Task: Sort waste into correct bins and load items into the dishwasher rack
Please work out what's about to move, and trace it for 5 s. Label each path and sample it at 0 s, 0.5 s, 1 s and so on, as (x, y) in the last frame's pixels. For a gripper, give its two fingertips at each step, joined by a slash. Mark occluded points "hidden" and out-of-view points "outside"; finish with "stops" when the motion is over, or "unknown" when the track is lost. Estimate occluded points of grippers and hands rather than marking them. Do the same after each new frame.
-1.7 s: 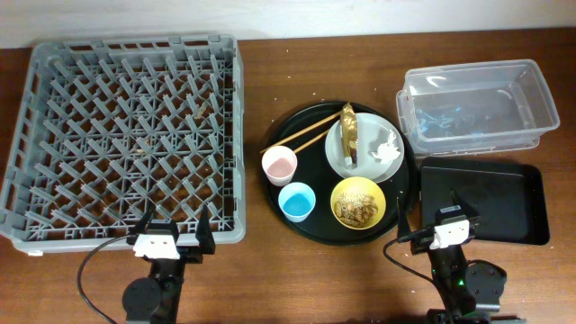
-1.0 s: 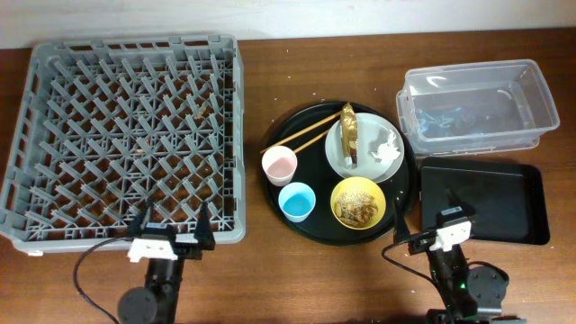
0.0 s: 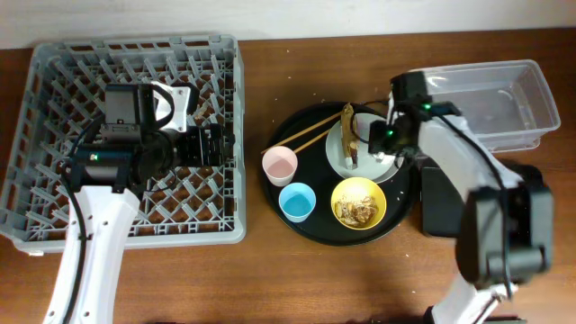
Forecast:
crumpled white napkin: (385, 151) (411, 140) (436, 128) (439, 127) hidden (437, 129) (437, 129) (437, 129) hidden hidden hidden
gold wrapper: (348, 135) (348, 135) (348, 135) (387, 115) (448, 86) (442, 97) stops
blue cup: (297, 202) (297, 202) (297, 202) (297, 202) (297, 202) (297, 202) (298, 203) (300, 176) (271, 142) (190, 149) (110, 191)
robot's left gripper: (190, 138)/(233, 138) (190, 137)/(233, 138) (191, 137)/(233, 138) (191, 138)/(233, 138) (191, 138)/(233, 138) (191, 139)/(233, 139) (196, 144)/(237, 144) (215, 134)/(243, 135) (266, 128)/(266, 150) (216, 135)/(231, 136) (91, 198)/(121, 177)
robot's right gripper: (371, 143)/(394, 145) (434, 83)/(435, 83) (348, 134)/(371, 134) (364, 135)/(364, 135) (421, 99)/(447, 113) (333, 195)/(355, 191) (314, 198)/(332, 191) (323, 180)/(323, 180) (283, 132)/(283, 131) (317, 122)/(324, 113) (319, 157)/(342, 151)

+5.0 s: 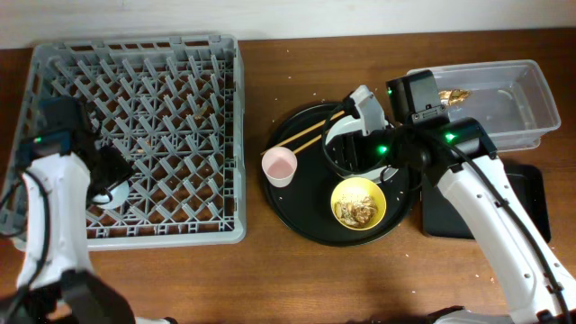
pink cup: (279, 166) (286, 159) (293, 153) (297, 146) (294, 132) (266, 130) (165, 166) (163, 183) stops
yellow bowl: (358, 203) (358, 203) (358, 203) (358, 203) (358, 203) (358, 203) (358, 203) (358, 203) (360, 203) (385, 192) (459, 163)
food scraps: (356, 210) (356, 210) (356, 210) (356, 210) (356, 210) (356, 210) (356, 210) (356, 210) (358, 209) (385, 201) (463, 180)
robot's left gripper: (91, 198)/(121, 177) (94, 205)/(127, 175) (141, 136)/(178, 127) (244, 110)/(252, 119) (293, 136)/(291, 147) (271, 120)/(281, 127) (152, 180)/(181, 170) (145, 195)/(184, 179) (176, 120)/(218, 113) stops
robot's right gripper: (319, 157)/(342, 151) (320, 149)/(344, 142) (299, 165)/(299, 165) (310, 138)/(310, 138) (306, 113)/(306, 112) (328, 114)/(335, 99) (342, 154)/(363, 151) (345, 156)/(366, 153) (330, 211)/(347, 206) (358, 179)/(358, 179) (442, 154)/(442, 154)

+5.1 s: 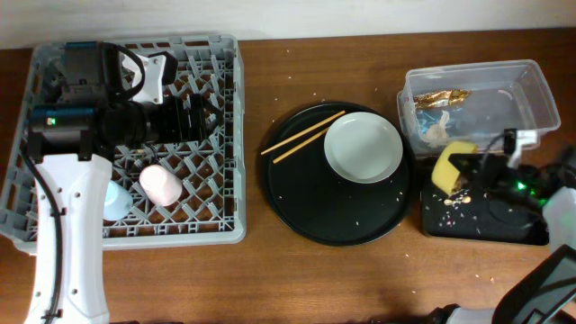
yellow bowl: (455, 167) (462, 178) (421, 176) (352, 199) (336, 206) stops
food scraps: (459, 189) (465, 212) stops
wooden chopstick: (302, 132) (302, 132) (302, 132) (302, 132) (302, 132) (302, 132) (299, 104) (295, 85) stops
robot's left gripper: (180, 121)/(222, 115) (180, 121)/(222, 116) (180, 121)/(222, 116) (180, 121)/(222, 116) (187, 117)/(226, 114) (290, 123)/(309, 134) (298, 139)/(304, 143) (295, 127)/(307, 135) (280, 86)/(308, 86) (290, 100)/(310, 94) (301, 102)/(301, 102)
robot's right gripper: (449, 156)/(449, 157) (470, 169)/(470, 169) (462, 171)/(462, 171) (323, 211)/(324, 211) (332, 165)/(354, 159) (376, 160)/(407, 161) (373, 161)/(407, 162) (373, 162)/(408, 164) stops

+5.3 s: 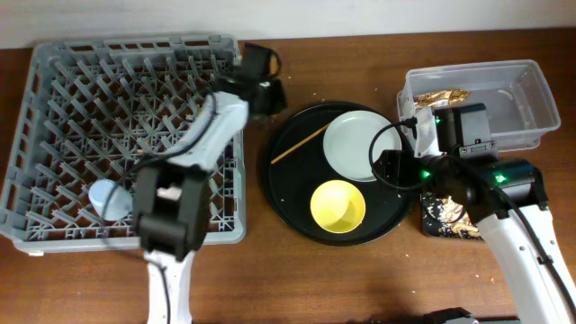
yellow bowl: (337, 206) (337, 206) (337, 206) (337, 206) (338, 206) (342, 204) (354, 196) (356, 194) (356, 194) (314, 165) (261, 127)
wooden chopstick: hidden hidden hidden hidden (224, 126) (224, 129) (224, 141) stops
wooden chopstick: (307, 140) (307, 140) (307, 140) (307, 140) (307, 140) (302, 136) (284, 113) (238, 121) (230, 131) stops
pale grey plate: (362, 146) (362, 146) (362, 146) (362, 146) (362, 146) (360, 143) (353, 133) stops
robot's left gripper: (279, 101)/(280, 101) (225, 126)/(225, 126) (217, 150)/(230, 149) (284, 137)/(297, 142) (293, 151)/(300, 156) (291, 136)/(303, 145) (284, 147)/(284, 147) (227, 139)/(227, 139) (256, 139)/(272, 138) (325, 184)/(341, 188) (318, 198)/(318, 198)
robot's right gripper: (374, 168)/(409, 170) (374, 168)/(409, 170) (373, 166)/(409, 168) (373, 166)/(409, 168) (372, 165)/(409, 166) (372, 165)/(409, 166) (372, 165)/(410, 166) (372, 166)/(410, 168) (374, 165)/(412, 167) (473, 153)/(507, 190) (472, 152)/(504, 189)

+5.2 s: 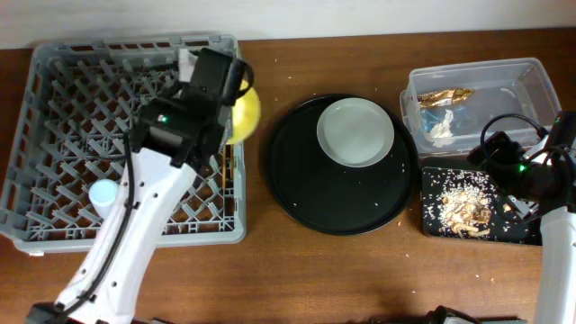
yellow bowl: (239, 112) (154, 118) (117, 129) (141, 143) (146, 146) (146, 146) (146, 146) (146, 146) (146, 146) hidden hidden
pale grey plate: (356, 132) (356, 132) (356, 132) (356, 132) (354, 139) (329, 146) (239, 112) hidden hidden hidden hidden
robot's left gripper: (221, 121)/(221, 121) (75, 126)/(75, 126) (111, 129)/(111, 129) (168, 126)/(191, 125) (305, 139)/(326, 139) (309, 150)/(309, 150) (167, 95)/(167, 95) (160, 111)/(160, 111) (158, 117)/(177, 120) (160, 148)/(223, 146) (121, 195)/(180, 174)

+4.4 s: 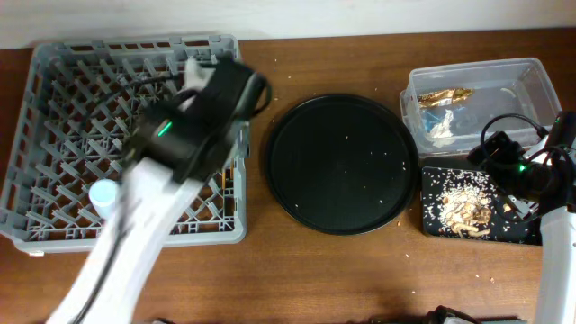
robot's left gripper: (172, 131)/(226, 129) (127, 195)/(190, 180) (120, 193)/(173, 182) (140, 209)/(188, 201) stops
robot's right gripper: (472, 152)/(504, 189) (472, 152)/(504, 189) (472, 152)/(504, 189) (472, 152)/(504, 189) (472, 152)/(504, 189) (473, 138)/(513, 169) (410, 189)/(457, 188) (399, 196)/(444, 192) stops

